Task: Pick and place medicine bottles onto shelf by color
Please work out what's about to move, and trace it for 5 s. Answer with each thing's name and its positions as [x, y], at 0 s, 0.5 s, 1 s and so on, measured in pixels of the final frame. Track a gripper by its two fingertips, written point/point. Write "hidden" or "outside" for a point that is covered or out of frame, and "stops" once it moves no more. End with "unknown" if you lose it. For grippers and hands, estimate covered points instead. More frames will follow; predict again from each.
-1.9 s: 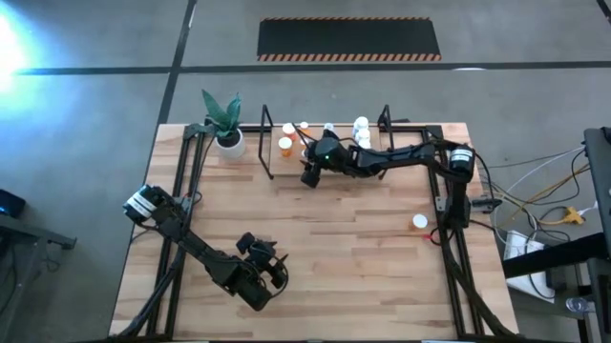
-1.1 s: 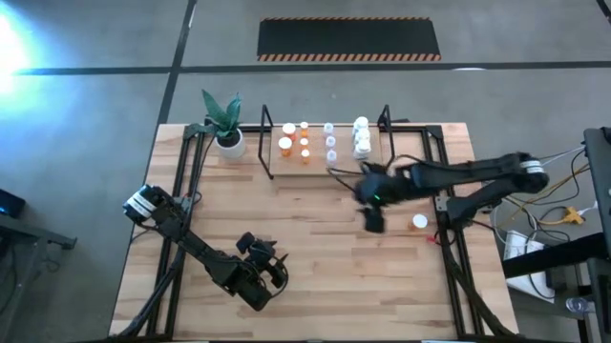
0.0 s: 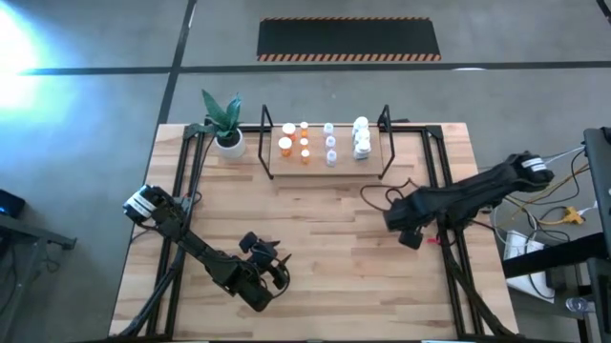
robot's right gripper: [414, 231]/[421, 214] [414, 238]/[417, 222] [392, 242]/[394, 233] [393, 236]/[393, 227] [423, 238]/[423, 220] [416, 233]/[414, 213] [416, 231]/[411, 212] [397, 241]/[392, 223] [373, 238]/[365, 220] [368, 221]/[362, 204] [350, 229]/[348, 219]

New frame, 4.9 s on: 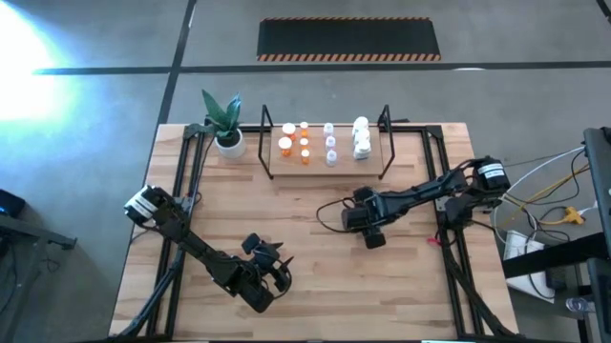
large orange pill bottle with white cap: hidden [325, 232] [321, 242] [319, 248] stops
robot's left gripper: [284, 245]/[293, 257] [284, 239]/[293, 252] [318, 230]/[325, 245] [318, 236]/[324, 251] [323, 245]/[325, 250] [324, 248]/[324, 248] [327, 247]/[327, 248] [326, 242]/[327, 242] [328, 242]/[328, 242] [301, 264]/[301, 264] [295, 253]/[296, 257]
robot's right gripper: [363, 224]/[361, 214] [318, 238]/[316, 228] [318, 248]/[316, 238] [316, 254]/[314, 244] [317, 256]/[315, 246] [327, 261]/[323, 244] [339, 253]/[338, 240] [341, 254]/[341, 242] [341, 255]/[341, 242] [353, 253]/[353, 240] [349, 257]/[348, 244]

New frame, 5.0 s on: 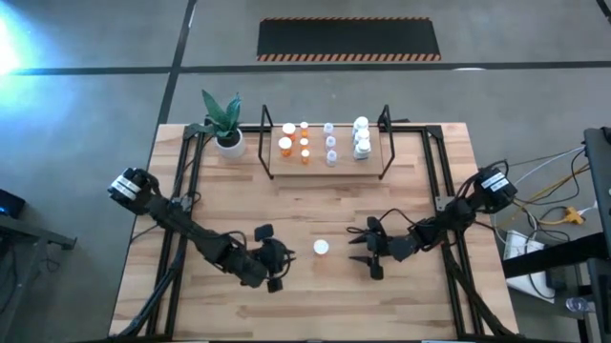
large orange pill bottle with white cap: [321, 249] [321, 249] [321, 249] [321, 249] [319, 246] [302, 219] [290, 178] [290, 160] [294, 157] hidden hidden
robot's left gripper: [295, 253]/[296, 257] [292, 244]/[296, 262] [314, 240]/[320, 259] [324, 236]/[330, 254] [325, 237]/[329, 249] [309, 219]/[315, 230] [285, 159]/[295, 165] [284, 148]/[295, 154] [293, 144]/[304, 150] stops

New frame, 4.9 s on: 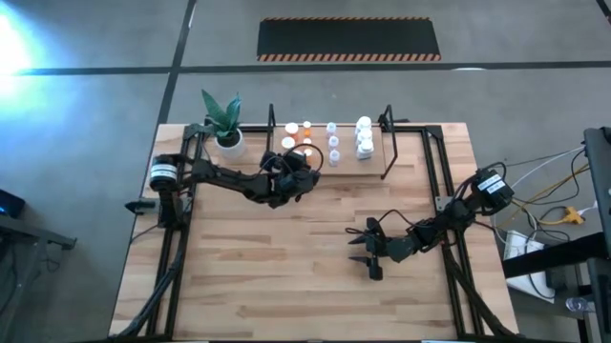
small orange pill bottle with white cap: [308, 155] [308, 155] [308, 156] [307, 157] [307, 157] [307, 157] [307, 157] [307, 157] [308, 178] [310, 204] [311, 215]
small orange pill bottle with white cap: [307, 145] [307, 145] [307, 147] [305, 154] stops
robot's left gripper: [291, 147]/[302, 151] [290, 146]/[301, 151] [288, 147]/[302, 153] [287, 138]/[301, 146] [304, 167]/[316, 180] [268, 203]/[279, 213] [249, 199]/[261, 207] [250, 192]/[263, 200] stops
robot's right gripper: [348, 257]/[348, 245] [348, 257]/[348, 245] [348, 257]/[348, 245] [348, 257]/[348, 245] [351, 256]/[351, 243] [344, 227]/[346, 214] [308, 168]/[310, 156] [305, 160]/[306, 149] [308, 161]/[309, 156] [310, 207]/[309, 202] [313, 219]/[311, 212]

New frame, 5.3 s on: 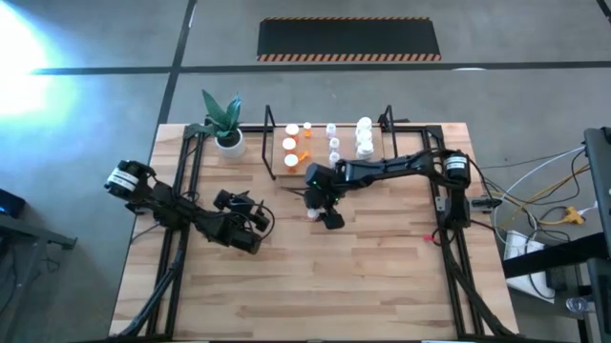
small orange pill bottle with white cap: [302, 157] [302, 157] [304, 157] [306, 157] [310, 161] [321, 177] [327, 194] [327, 195] [327, 196] [325, 190] [319, 162]
robot's left gripper: [251, 192]/[264, 200] [251, 192]/[264, 200] [252, 193]/[265, 200] [252, 192]/[265, 200] [252, 192]/[265, 200] [273, 193]/[283, 206] [313, 186]/[316, 204] [324, 181]/[329, 197] [326, 188]/[328, 197] [327, 190]/[327, 195] [319, 159]/[322, 163]
robot's right gripper: [315, 220]/[310, 208] [312, 171]/[308, 160] [306, 156]/[304, 148] [308, 158]/[306, 153] [318, 157]/[317, 152] [326, 179]/[325, 175] [330, 199]/[329, 194] [329, 200]/[328, 195] [329, 200]/[328, 195] [332, 195]/[332, 183] [340, 186]/[342, 175]

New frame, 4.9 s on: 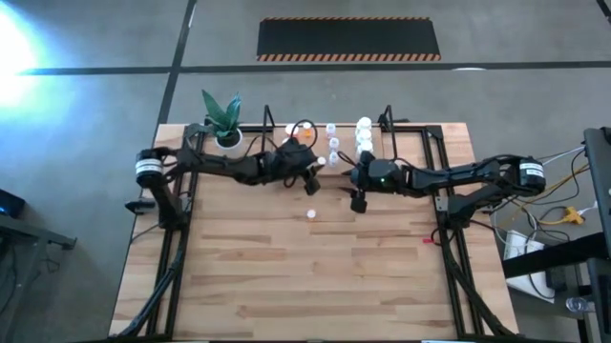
small orange pill bottle with white cap: [311, 215] [311, 215] [311, 215] [311, 215] [311, 215] [311, 215] [311, 215] [311, 213] [310, 200] [309, 187] [308, 144]
small orange pill bottle with white cap: [320, 163] [317, 160] [317, 161] [315, 177] [304, 212] [291, 229] [293, 233] [298, 249] stops
robot's left gripper: [320, 159]/[322, 163] [315, 157]/[318, 161] [316, 157]/[319, 161] [321, 163]/[324, 168] [296, 217]/[298, 222] [294, 226]/[296, 230] [293, 225]/[297, 237] [269, 219]/[275, 232] stops
robot's right gripper: [338, 185]/[341, 173] [341, 186]/[343, 175] [341, 187]/[343, 176] [341, 187]/[343, 176] [342, 200]/[342, 189] [339, 203]/[340, 192] [329, 217]/[327, 206] [313, 217]/[311, 206] [310, 217]/[308, 209] [308, 189]/[307, 183] [307, 143]/[308, 138]

